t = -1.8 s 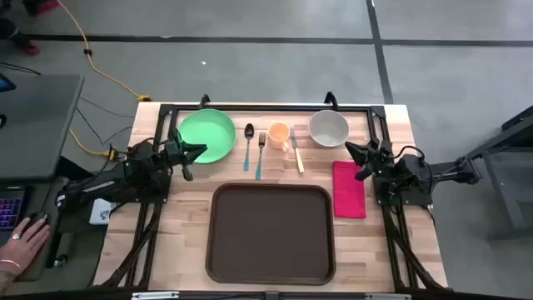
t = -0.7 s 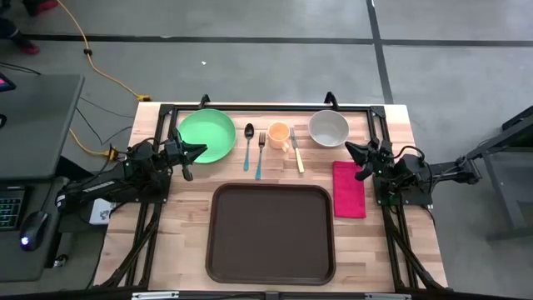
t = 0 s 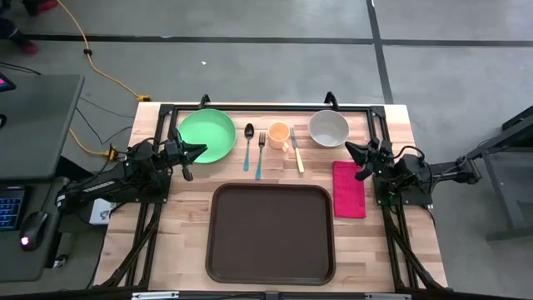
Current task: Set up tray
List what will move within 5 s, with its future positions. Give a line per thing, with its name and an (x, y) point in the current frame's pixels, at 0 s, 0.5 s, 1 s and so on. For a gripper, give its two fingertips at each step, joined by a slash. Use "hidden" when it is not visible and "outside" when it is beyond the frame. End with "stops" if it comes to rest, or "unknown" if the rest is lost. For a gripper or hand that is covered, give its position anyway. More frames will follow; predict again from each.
robot's right gripper: (346, 143)/(346, 143) (346, 143)/(346, 143) (346, 143)/(346, 143) (350, 139)/(350, 139) (351, 139)/(351, 139) (316, 147)/(319, 143) (279, 156)/(290, 145) (277, 152)/(289, 142) (276, 149)/(289, 141) (279, 147)/(286, 143) (282, 146)/(283, 145)

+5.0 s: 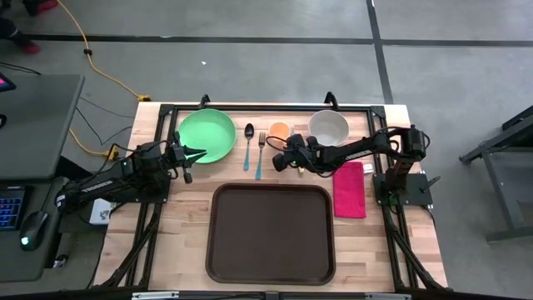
orange mug: (279, 136) (277, 134) (284, 159) (291, 183) (301, 197) (314, 203) (317, 200) stops
robot's right gripper: (282, 146)/(283, 145) (278, 144)/(279, 144) (283, 148)/(284, 147) (298, 197)/(299, 197) (305, 208)/(306, 207) (321, 220)/(322, 219) (322, 218)/(324, 218) (326, 214)/(328, 214) (324, 215)/(329, 214) (327, 212)/(330, 210) (314, 175)/(317, 174)

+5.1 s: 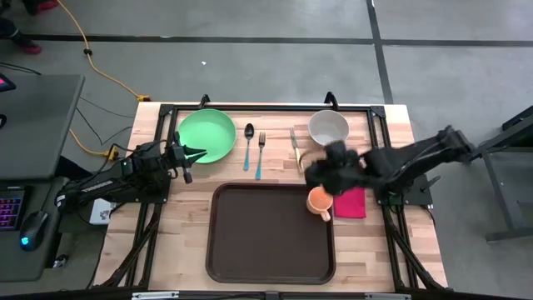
green plate: (207, 136) (207, 136) (207, 136) (207, 136) (206, 136) (205, 135) (204, 133) (204, 130) (240, 123) (256, 177) (263, 206)
robot's left gripper: (205, 151)/(206, 154) (202, 141)/(204, 144) (204, 156)/(203, 159) (211, 149)/(210, 159) (211, 152)/(211, 164) (213, 156)/(214, 165) (212, 160)/(212, 162) (208, 157)/(208, 157) (223, 144)/(223, 144) (225, 198)/(225, 199) (224, 228)/(224, 228)
robot's right gripper: (314, 161)/(317, 160) (323, 136)/(327, 134) (361, 124)/(364, 122) (376, 123)/(385, 116) (378, 122)/(388, 113) (378, 121)/(388, 113) (378, 120)/(388, 112) (378, 120)/(387, 112) (379, 118)/(387, 112) (381, 118)/(390, 112) (377, 126)/(385, 119)

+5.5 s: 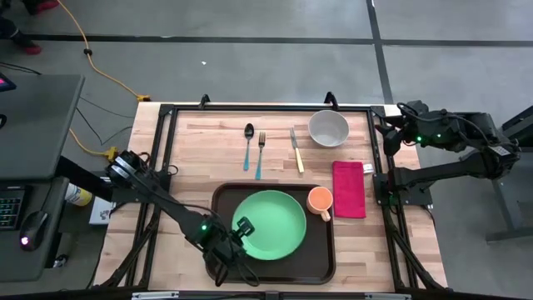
green plate: (269, 225) (282, 231) (293, 238) (297, 245) stops
robot's left gripper: (241, 246)/(241, 246) (258, 259)/(258, 259) (267, 259)/(267, 260) (269, 268)/(268, 269) (271, 263)/(267, 268) (276, 219)/(271, 228) (235, 159)/(234, 169) (217, 161)/(217, 171) (208, 153)/(209, 164) stops
robot's right gripper: (375, 126)/(382, 120) (374, 129)/(381, 122) (374, 130)/(380, 122) (374, 130)/(380, 123) (373, 131)/(380, 123) (363, 137)/(368, 128) (338, 121)/(343, 114) (322, 124)/(327, 117) (309, 138)/(314, 132) stops

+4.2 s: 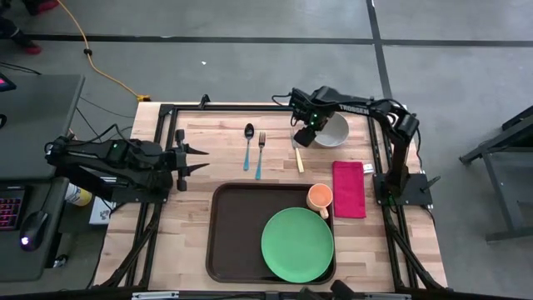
grey bowl: (328, 128) (328, 129) (329, 129) (329, 130) (331, 131) (332, 133) (318, 158) (304, 193) (311, 213) (309, 238) (309, 242)
robot's right gripper: (309, 136)/(314, 129) (306, 136)/(312, 130) (308, 139)/(315, 133) (314, 138)/(314, 138) (318, 135)/(318, 135) (325, 137)/(325, 137) (314, 176)/(314, 176) (306, 217)/(306, 217) (303, 238)/(303, 238) (301, 263)/(301, 263) (299, 267)/(299, 267)

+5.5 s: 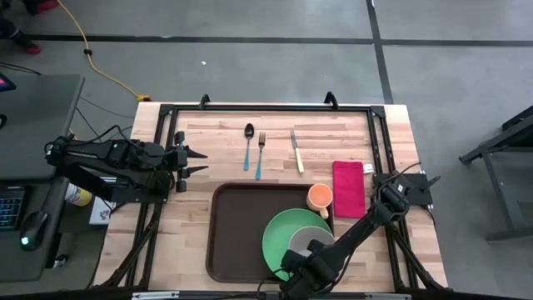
robot's right gripper: (304, 278)/(304, 278) (298, 279)/(301, 272) (295, 250)/(300, 241) (319, 166)/(330, 160) (327, 165)/(339, 163) (329, 172)/(340, 171) (328, 171)/(339, 170) (329, 172)/(340, 170) (333, 171)/(340, 170) (334, 172)/(340, 172) (338, 173)/(338, 173)

